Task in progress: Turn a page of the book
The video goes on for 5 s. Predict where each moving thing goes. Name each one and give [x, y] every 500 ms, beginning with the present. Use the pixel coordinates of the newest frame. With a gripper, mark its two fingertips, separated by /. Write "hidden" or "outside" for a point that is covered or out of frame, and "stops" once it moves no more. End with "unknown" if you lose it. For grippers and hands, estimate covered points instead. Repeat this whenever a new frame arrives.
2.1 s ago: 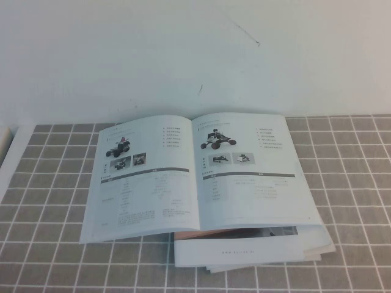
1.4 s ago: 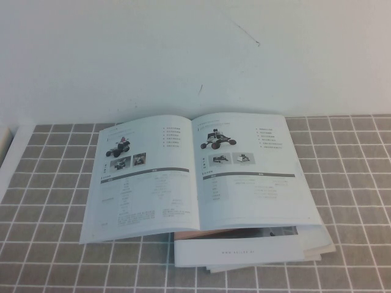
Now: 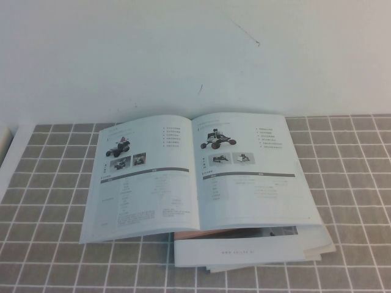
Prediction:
robot's left gripper: outside outside [2, 159]/[2, 159] [85, 162]/[85, 162] [141, 180]/[141, 180] [144, 197]/[144, 197] [144, 197]/[144, 197] [147, 197]/[147, 197] [148, 197]/[148, 197] [150, 194]/[150, 194] [165, 163]/[165, 163]
robot's right gripper: outside outside outside [362, 144]/[362, 144] [295, 152]/[296, 151] [283, 188]/[300, 182] [281, 189]/[298, 187] [281, 191]/[298, 188] [260, 175]/[272, 173] [282, 175]/[297, 170] [285, 169]/[301, 167]

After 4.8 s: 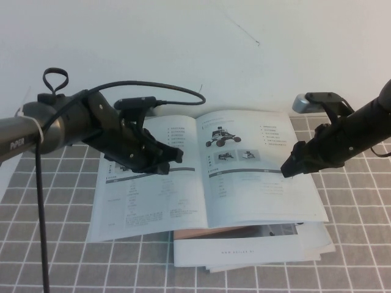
open book: [206, 174] [206, 174] [206, 175] [206, 175] [207, 175] [207, 175] [207, 175] [207, 173] [208, 171] [209, 168] [210, 161]
robot's left gripper: [165, 167]/[165, 167] [166, 178]/[166, 178] [166, 179]/[166, 179] [166, 180]/[166, 180] [166, 182]/[166, 182] stops
robot's right gripper: [284, 172]/[301, 169] [287, 166]/[304, 164] [287, 188]/[304, 188] [286, 184]/[302, 183] [291, 176]/[307, 175] [285, 180]/[301, 179] [293, 158]/[308, 155] [294, 161]/[310, 159] [287, 174]/[302, 174] [266, 163]/[277, 165] [247, 101]/[254, 108]

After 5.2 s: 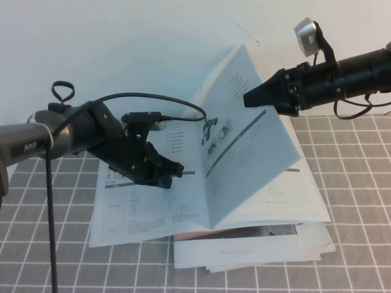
open book: [211, 157] [211, 157] [211, 157] [210, 157] [204, 155] [201, 153] [203, 156] [209, 165] [211, 175] stops
robot's left gripper: [168, 181]/[168, 181] [215, 143]/[215, 143] [288, 170]/[288, 170] [240, 170]/[240, 170] [210, 156]/[210, 156] [159, 154]/[159, 154] [168, 208]/[168, 208] [213, 186]/[213, 186] [190, 158]/[190, 158] [187, 188]/[187, 188] [160, 114]/[160, 114]
robot's right gripper: [245, 102]/[251, 109] [227, 106]/[233, 113] [221, 106]/[228, 112] [222, 104]/[228, 110] [246, 110]/[253, 110] [248, 157]/[248, 157] [248, 190]/[248, 190] [261, 183]/[261, 183] [249, 162]/[249, 162] [248, 178]/[248, 178] [268, 84]/[268, 84]

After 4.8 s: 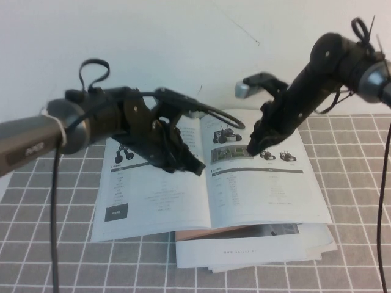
robot's left gripper: [186, 166]/[186, 166] [92, 59]/[92, 59] outside [34, 245]/[34, 245] [35, 248]/[35, 248] [34, 247]/[34, 247] [27, 244]/[27, 244] outside outside stops
robot's right gripper: [251, 152]/[251, 152] outside outside outside outside outside stops

